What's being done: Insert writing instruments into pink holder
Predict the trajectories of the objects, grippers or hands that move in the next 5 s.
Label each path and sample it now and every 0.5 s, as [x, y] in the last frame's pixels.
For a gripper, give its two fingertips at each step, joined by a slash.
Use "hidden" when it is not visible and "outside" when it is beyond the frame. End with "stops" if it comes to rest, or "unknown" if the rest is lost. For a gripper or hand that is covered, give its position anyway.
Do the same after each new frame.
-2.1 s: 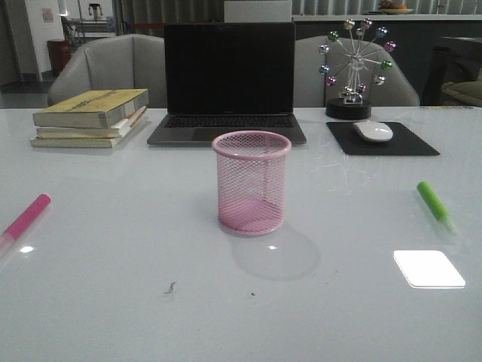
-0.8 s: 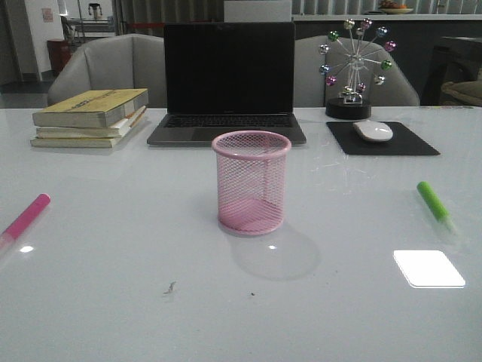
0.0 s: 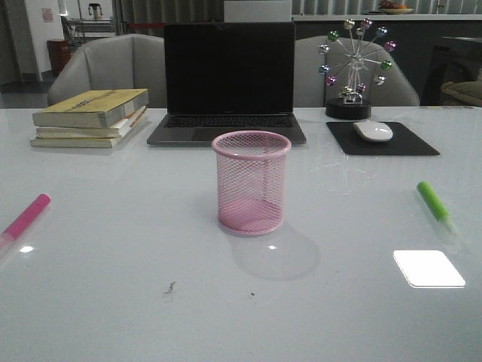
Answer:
green highlighter pen: [438, 209] [438, 209] [438, 209] [438, 209] [438, 209] [439, 209] [441, 210] [443, 210] [449, 209] [453, 205] [359, 104]
robot's right gripper: outside outside outside [465, 53]/outside [430, 186]/outside [423, 224]/[475, 227] [437, 223]/outside [446, 225]/outside [453, 232]/outside [461, 233]/outside [364, 122]/[384, 123]

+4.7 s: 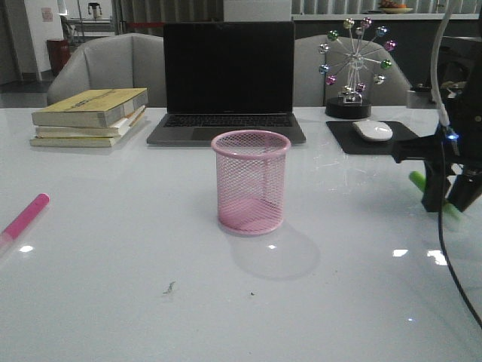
green highlighter pen: [437, 198] [314, 54] [243, 75] [245, 133] [250, 168] stops
robot's left gripper: outside outside outside outside outside outside outside outside outside outside/[26, 104] [3, 152]/[46, 152]
robot's right gripper: [440, 218]/[465, 219] [312, 65]/[333, 66] [238, 95]/[260, 94] [235, 117]/[256, 115] [242, 91]/[280, 89] [403, 29]/[449, 23] outside outside stops

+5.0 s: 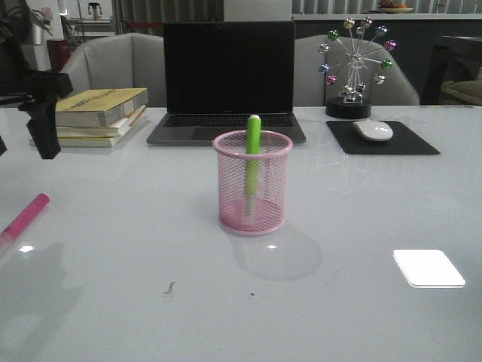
pink highlighter pen: [20, 223] [20, 223] [20, 223] [20, 223] [20, 223] [49, 194] [103, 120] [215, 38] [249, 73] [251, 142] [246, 168]
robot's left gripper: [3, 154]/[46, 154] [6, 189]/[48, 189] [19, 199]/[58, 199] [24, 198]/[63, 198] [23, 216]/[60, 216] [40, 212]/[55, 212] [119, 102]/[132, 101] outside [277, 28]/[294, 26] [259, 106]/[275, 105] [248, 73]/[283, 69]

